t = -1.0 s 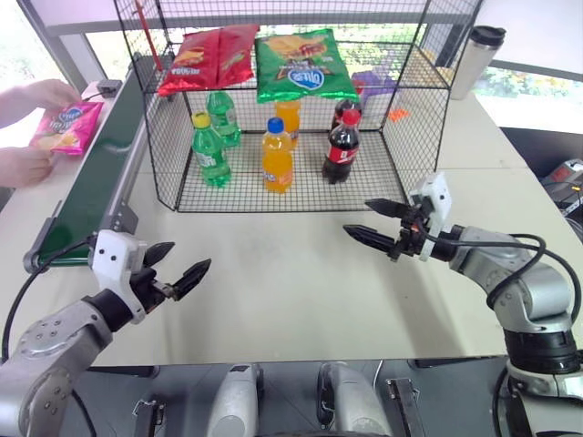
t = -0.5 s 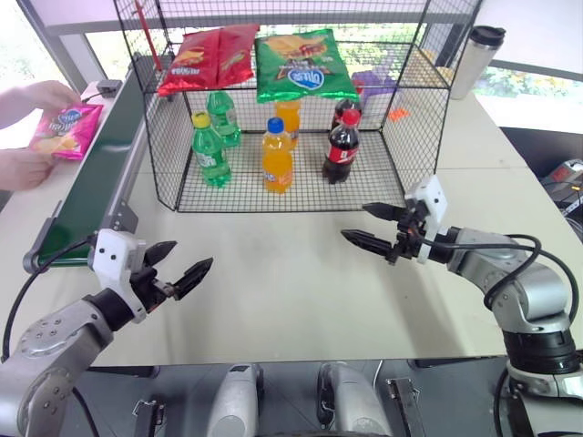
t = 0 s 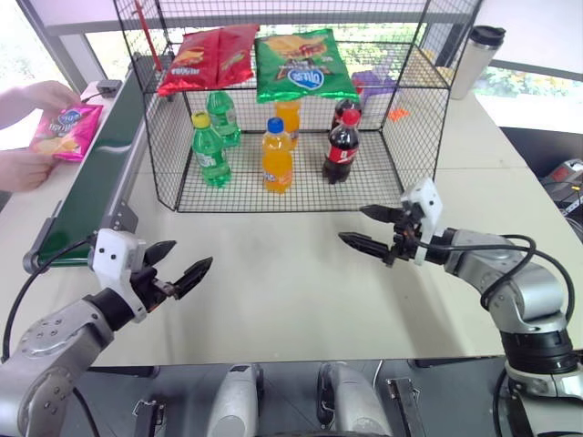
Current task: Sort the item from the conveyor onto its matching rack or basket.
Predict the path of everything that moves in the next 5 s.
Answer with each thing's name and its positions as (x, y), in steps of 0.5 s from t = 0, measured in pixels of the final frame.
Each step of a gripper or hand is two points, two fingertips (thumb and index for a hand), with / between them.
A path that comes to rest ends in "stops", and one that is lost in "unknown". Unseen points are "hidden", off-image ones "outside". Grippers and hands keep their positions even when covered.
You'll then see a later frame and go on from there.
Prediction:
pink chip bag: (67, 131) (63, 131) (92, 113) (122, 95) (110, 113) (93, 141) (83, 175) (71, 194) (48, 181) (59, 155) (153, 125)
left gripper: (177, 241)/(213, 257) (176, 237)/(213, 252) (176, 237)/(214, 252) (176, 237)/(214, 251) (68, 213)/(112, 226) (40, 192)/(54, 217) (50, 185)/(54, 214) (59, 189)/(61, 209) (40, 181)/(41, 189) (23, 137)/(25, 145) (110, 96)/(109, 103)
right gripper: (359, 208)/(338, 234) (361, 206)/(339, 232) (362, 206)/(340, 232) (362, 206)/(341, 231) (329, 182)/(314, 212) (305, 175)/(292, 214) (304, 175)/(290, 215) (309, 175)/(293, 215) (318, 156)/(299, 192) (333, 127)/(314, 157) (334, 128)/(318, 153)
hand on the right: (67, 109)/(80, 104) (62, 107)/(77, 101) (74, 79)/(86, 72) (86, 50)/(96, 42) outside outside outside outside outside outside outside

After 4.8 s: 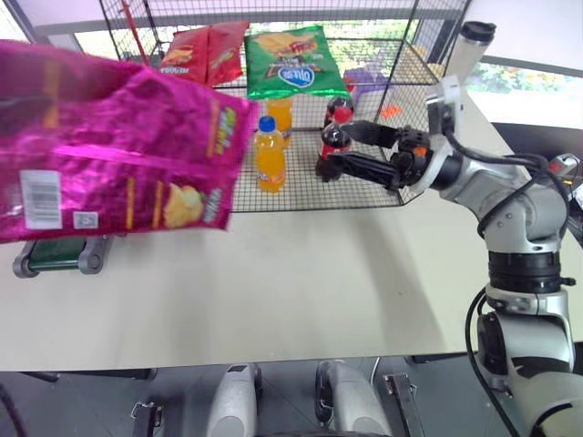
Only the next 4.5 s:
pink chip bag: (109, 141) (219, 102) (251, 112) (271, 123) (347, 76) (399, 36) (372, 34) (354, 45) (356, 47) (361, 56)
left gripper: (56, 107)/(56, 115) (190, 78)/(187, 86) (220, 84)/(216, 90) (211, 134)/(187, 98) (219, 135)/(228, 134) (223, 140)/(259, 168) (221, 147)/(258, 173) (221, 150)/(259, 176) (218, 156)/(255, 180) (201, 149)/(240, 170)
right gripper: (340, 128)/(325, 157) (326, 127)/(308, 147) (304, 130)/(291, 139) (305, 135)/(300, 139) (373, 81)/(370, 87) (420, 36)/(419, 42) (382, 34)/(379, 40) (364, 41)/(354, 58) (367, 34)/(336, 68) (402, 40)/(365, 66)

